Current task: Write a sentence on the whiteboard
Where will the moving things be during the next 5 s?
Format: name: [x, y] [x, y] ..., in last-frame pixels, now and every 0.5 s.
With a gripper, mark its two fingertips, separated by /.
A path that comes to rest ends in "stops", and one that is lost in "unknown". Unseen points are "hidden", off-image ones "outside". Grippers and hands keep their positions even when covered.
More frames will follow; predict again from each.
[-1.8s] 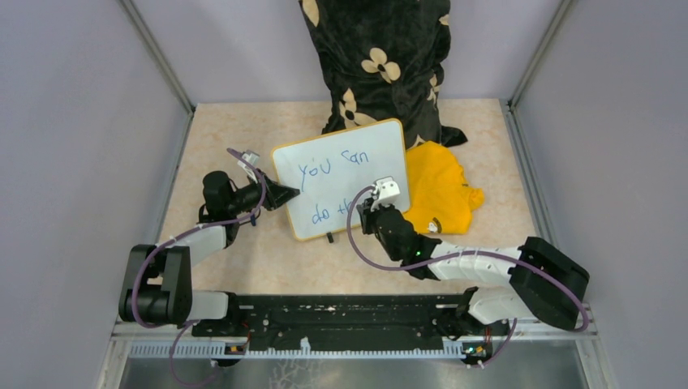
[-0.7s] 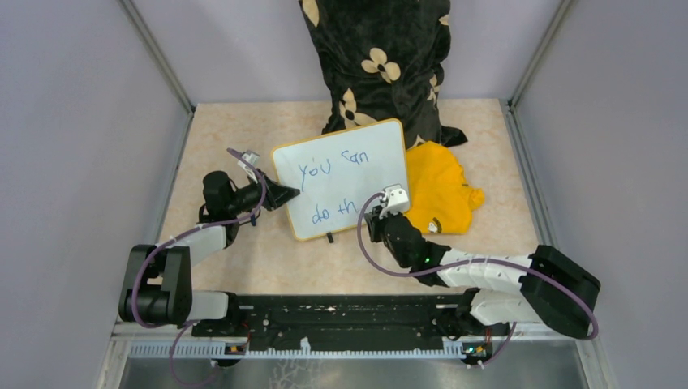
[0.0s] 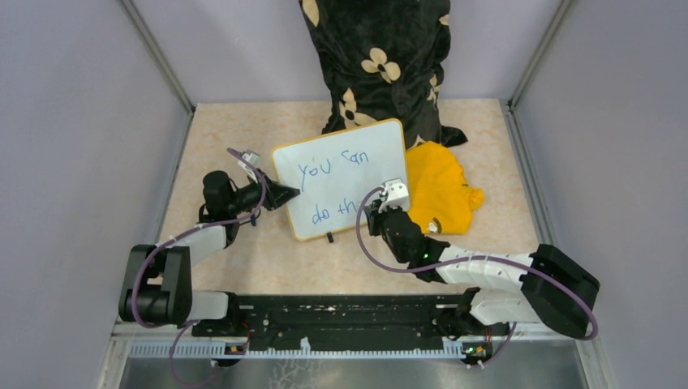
white marker pen: [369, 211] [369, 210] [369, 210] [371, 213] [371, 208] [371, 203] [371, 202] [378, 201] [384, 204] [382, 203] [377, 200]
robot's right gripper: [367, 205]/[369, 205] [367, 205]/[369, 205] [367, 206]/[369, 205] [368, 209]/[370, 208] [366, 201]/[368, 200] [366, 199]/[368, 198] [366, 199]/[368, 198] [372, 194]/[374, 194] [382, 199]/[385, 199] [379, 198]/[381, 197] [375, 195]/[377, 194]

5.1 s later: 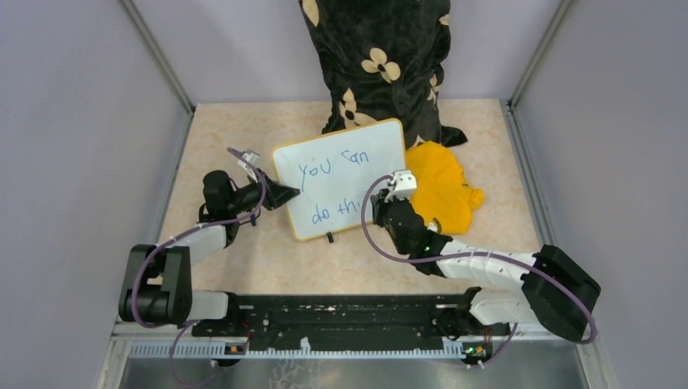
white marker pen: [376, 199] [374, 199] [378, 206] [382, 212] [377, 216] [372, 216] [387, 209] [400, 215] [396, 214] [393, 214] [390, 213]
robot's right gripper: [374, 195]/[376, 195] [370, 195]/[372, 195] [375, 204]/[377, 204] [381, 207]/[383, 207] [376, 213]/[378, 212] [366, 214]/[368, 213] [391, 201]/[393, 201] [397, 211]/[399, 211] [392, 209]/[395, 208] stops

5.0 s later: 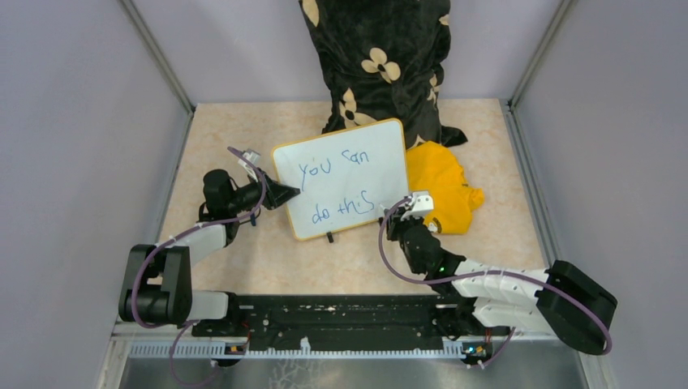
white marker pen: [390, 213] [389, 213] [389, 213] [388, 212] [388, 212] [392, 213] [397, 219] [396, 225] [399, 227] [401, 222] [403, 223]
robot's left gripper: [295, 188]/[298, 190] [295, 188]/[298, 190] [295, 188]/[298, 190] [296, 188]/[298, 190] [295, 188]/[298, 190] [295, 188]/[298, 190] [289, 187]/[298, 190] [250, 190]/[276, 188] [221, 216]/[248, 201] [234, 213]/[261, 200] [244, 226]/[269, 216]
robot's right gripper: [387, 209]/[389, 209] [386, 209]/[388, 208] [387, 209]/[389, 209] [388, 209]/[390, 209] [387, 208]/[389, 208] [390, 208]/[392, 207] [395, 216]/[397, 216] [394, 221]/[396, 221] [398, 225]/[400, 224] stops

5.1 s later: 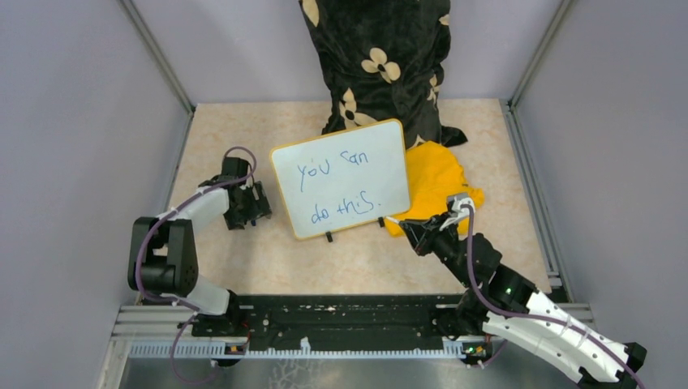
robot's left gripper: [244, 226]/[268, 217] [233, 220]/[260, 208] [236, 219]/[262, 210] [243, 222]/[260, 217] [247, 216]/[258, 213] [247, 215]/[259, 213] [248, 216]/[259, 213] [251, 217]/[259, 215] [250, 215]/[254, 214] stops

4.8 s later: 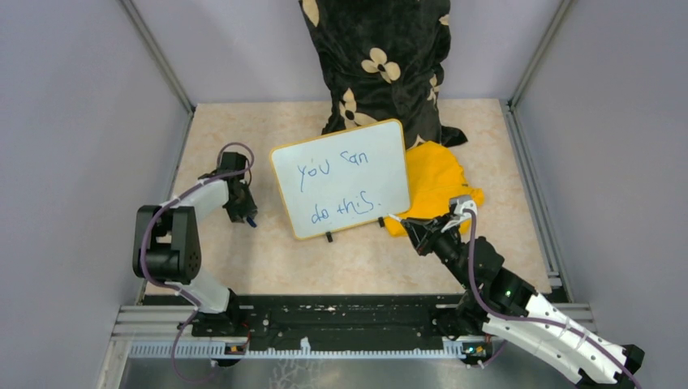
white marker pen: [404, 222] [404, 222] [403, 222] [402, 222] [402, 217] [365, 192] [324, 195] [316, 197] stops
blue marker cap: [251, 221] [251, 221] [252, 221] [245, 225] [238, 198] [252, 143] [272, 136] [280, 139] [278, 137] [280, 138] [286, 142]
robot's left gripper: [243, 222]/[252, 218] [244, 222]/[252, 218] [249, 224]/[255, 221] [251, 223]/[251, 223] [235, 194]/[235, 194] [253, 134]/[253, 134] [273, 132]/[273, 132] [284, 133]/[284, 133] [276, 132]/[276, 132] [281, 134]/[281, 134] [286, 139]/[286, 139]
robot's right gripper: [404, 218]/[406, 218] [403, 218]/[405, 218] [403, 219]/[405, 218] [403, 219]/[405, 218] [401, 216]/[403, 215] [369, 178]/[371, 177] [312, 194]/[315, 192] [309, 196]/[312, 195] [318, 191]/[321, 189] [315, 191]/[318, 189] [312, 193]/[315, 191]

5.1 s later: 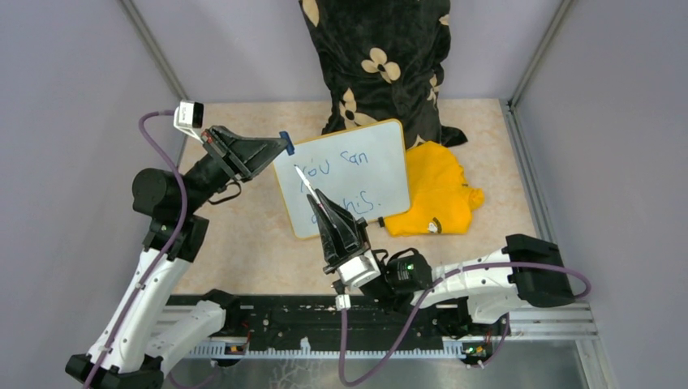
white marker pen: [314, 196] [314, 196] [314, 194] [314, 193] [313, 194] [313, 195] [313, 195] [312, 194] [309, 192] [299, 185] [294, 179]
robot's right gripper: [311, 193]/[314, 191] [311, 193]/[314, 191] [311, 192]/[314, 190] [311, 192]/[314, 190] [310, 193]/[313, 191] [309, 194]/[313, 192] [309, 194]/[313, 192] [310, 192]/[313, 190] [306, 191]/[309, 189] [294, 181]/[297, 179] [287, 177]/[291, 175]

